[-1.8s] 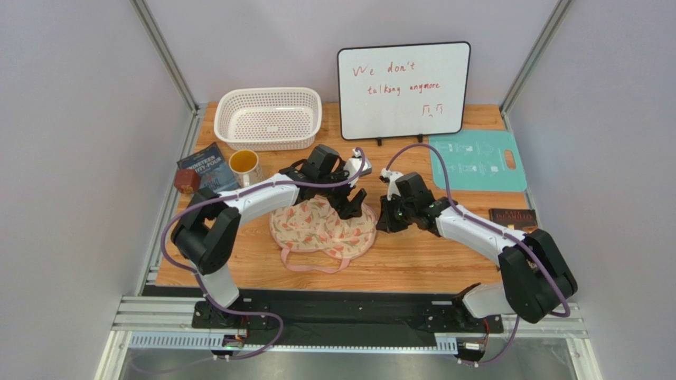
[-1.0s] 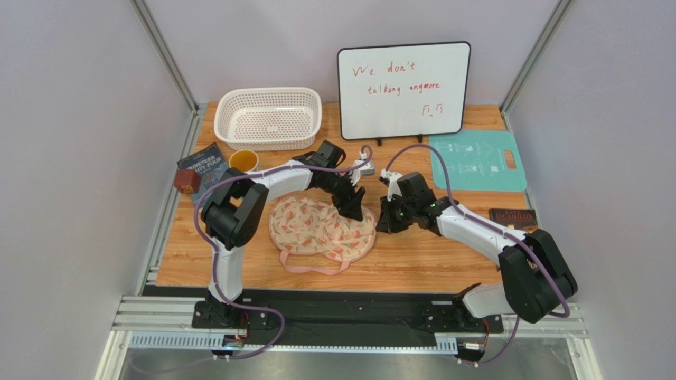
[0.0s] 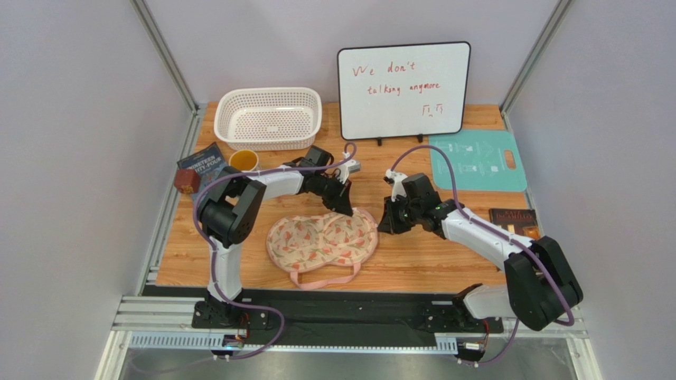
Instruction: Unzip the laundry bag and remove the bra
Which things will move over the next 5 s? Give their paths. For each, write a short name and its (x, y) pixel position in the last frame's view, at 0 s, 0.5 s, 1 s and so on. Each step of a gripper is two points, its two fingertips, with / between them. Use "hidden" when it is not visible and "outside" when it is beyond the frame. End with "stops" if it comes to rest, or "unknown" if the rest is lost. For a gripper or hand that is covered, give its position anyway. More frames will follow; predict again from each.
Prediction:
pink floral laundry bag: (322, 239) (321, 235) (319, 231) (315, 227) (311, 226) (310, 226) (315, 227) (324, 228) stops
robot's left gripper: (352, 214)/(352, 214) (350, 208)/(350, 208) (345, 203)/(345, 203) (339, 198)/(339, 198) (334, 196)/(334, 196) (332, 195)/(332, 195) (323, 184)/(339, 186) (337, 182)/(358, 195) (345, 256)/(358, 275) (344, 251)/(358, 268) (346, 252)/(355, 262)
robot's right gripper: (381, 229)/(381, 229) (380, 236)/(381, 236) (376, 238)/(376, 238) (368, 241)/(368, 241) (362, 242)/(362, 242) (357, 244)/(357, 244) (365, 243)/(365, 243) (375, 226)/(376, 226) stops

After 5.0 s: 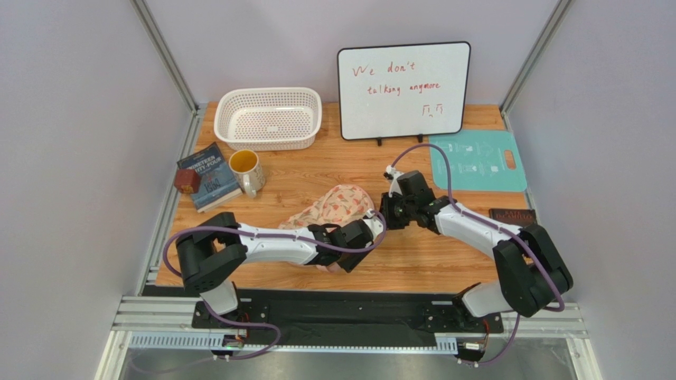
pink floral laundry bag: (328, 225) (328, 225) (326, 226) (326, 227) (326, 227) (326, 229) (333, 224) (339, 220) (342, 216) (338, 216) (326, 227)
robot's left gripper: (347, 253)/(355, 262) (356, 253)/(356, 253) (357, 234)/(357, 234) (337, 231)/(339, 232) (320, 213)/(342, 228) (331, 227)/(340, 235) (347, 228)/(347, 228) (349, 225)/(349, 225) (348, 223)/(348, 223) (344, 225)/(344, 225) (323, 220)/(340, 226)
robot's right gripper: (375, 226)/(375, 226) (376, 226)/(377, 226) (378, 230)/(378, 230) (378, 231)/(378, 231) (378, 231)/(378, 231) (378, 231)/(378, 231) (378, 232)/(379, 232) (381, 241)/(381, 241) (377, 245)/(377, 245) (372, 248)/(372, 248) (373, 231)/(373, 231)

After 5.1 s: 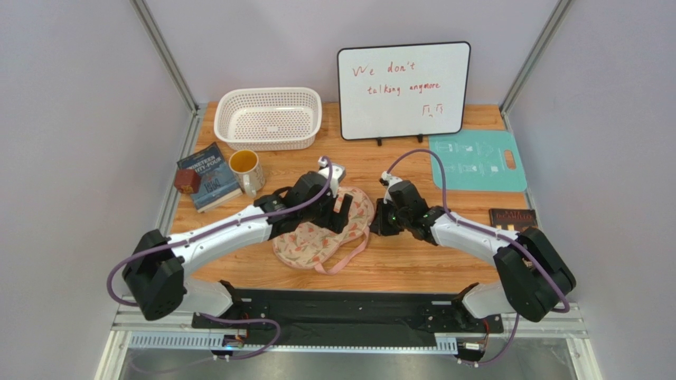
pink floral laundry bag: (323, 229) (323, 229) (325, 223) (328, 220) (332, 220) (328, 232) (320, 241) stops
robot's left gripper: (324, 211)/(348, 222) (337, 208)/(356, 225) (348, 219)/(350, 220) (351, 217)/(351, 217) (358, 213)/(358, 213) (345, 221)/(348, 222) (343, 197)/(366, 213) (325, 203)/(347, 218) (316, 197)/(340, 212) (304, 200)/(329, 213) (325, 193)/(348, 201)
robot's right gripper: (371, 229)/(371, 229) (371, 230)/(371, 230) (372, 231)/(372, 231) (372, 229)/(372, 229) (372, 244)/(372, 244) (388, 221)/(394, 221) (375, 230)/(388, 229) (364, 229)/(376, 228) (356, 223)/(367, 221) (353, 215)/(361, 213) (355, 221)/(362, 220)

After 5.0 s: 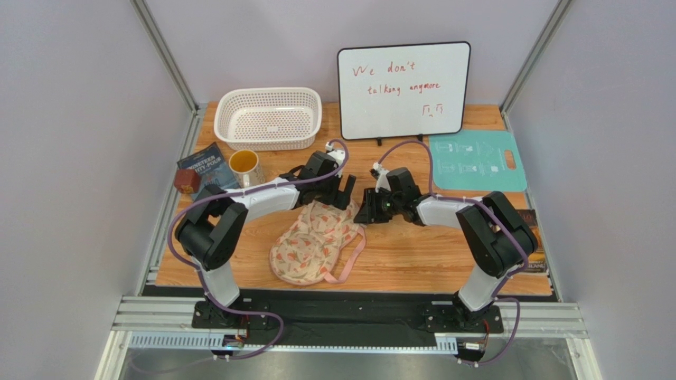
pink floral laundry bag: (316, 242) (314, 242) (314, 241) (315, 240) (317, 239) (318, 239) (317, 239) (317, 241) (325, 251) stops
robot's left gripper: (326, 193)/(349, 202) (329, 194)/(352, 199) (329, 195)/(352, 199) (330, 195)/(353, 200) (334, 181)/(357, 192) (347, 189)/(360, 204) (355, 188)/(365, 203) (354, 199)/(361, 212) (354, 209)/(354, 209) (349, 207)/(349, 207) (345, 205)/(345, 205)
robot's right gripper: (354, 220)/(361, 219) (357, 227)/(363, 227) (360, 232)/(364, 232) (365, 233)/(365, 233) (366, 230)/(366, 230) (366, 228)/(366, 228) (365, 229)/(365, 229) (365, 228)/(365, 228) (366, 223)/(366, 223) (368, 226)/(368, 226) (370, 232)/(370, 232)

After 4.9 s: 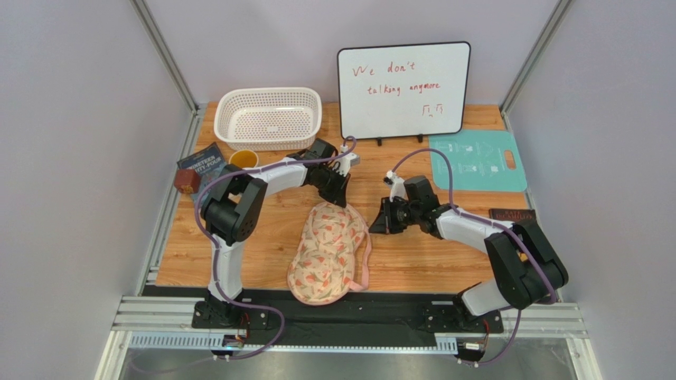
pink floral laundry bag: (328, 253) (332, 252) (332, 250) (328, 245) (325, 238) (323, 235) (323, 238) stops
robot's left gripper: (345, 206)/(345, 206) (341, 203)/(341, 203) (337, 199)/(337, 199) (332, 195)/(332, 195) (326, 188)/(326, 188) (320, 185)/(320, 185) (309, 190)/(309, 190) (292, 198)/(315, 199) (324, 192)/(339, 207) (348, 206)/(353, 221) (349, 222)/(354, 236)
robot's right gripper: (370, 230)/(370, 230) (369, 236)/(369, 236) (366, 239)/(366, 239) (361, 244)/(361, 244) (359, 252)/(359, 252) (358, 256)/(358, 256) (363, 252)/(363, 252) (363, 243)/(363, 243) stops

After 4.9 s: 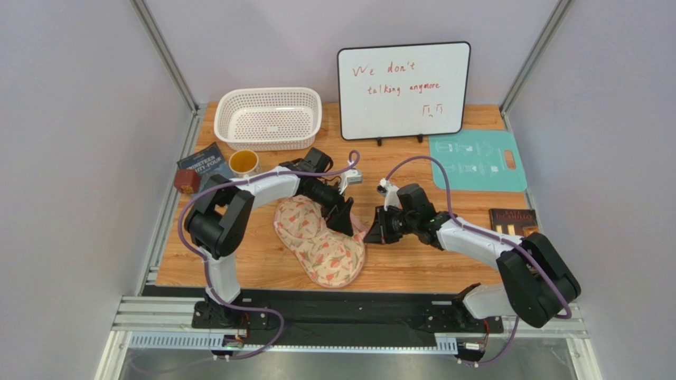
pink floral laundry bag: (321, 241) (320, 246) (320, 245) (321, 241) (322, 232) (324, 224) (324, 221) (324, 219) (325, 216) (326, 218) (331, 215)
robot's left gripper: (349, 220)/(353, 235) (348, 233)/(349, 236) (349, 233)/(349, 233) (348, 228)/(348, 228) (347, 216)/(347, 216) (347, 204)/(347, 204) (344, 199)/(344, 199) (343, 199)/(343, 199) (338, 192)/(338, 192) (337, 193)/(337, 193) (346, 190)/(346, 190)
robot's right gripper: (365, 240)/(365, 240) (365, 240)/(365, 240) (365, 239)/(365, 239) (371, 246)/(371, 246) (375, 248)/(375, 248) (375, 248)/(375, 248) (375, 247)/(375, 247) (371, 246)/(371, 246) (370, 250)/(370, 250) (386, 236)/(386, 236) (376, 222)/(388, 221)

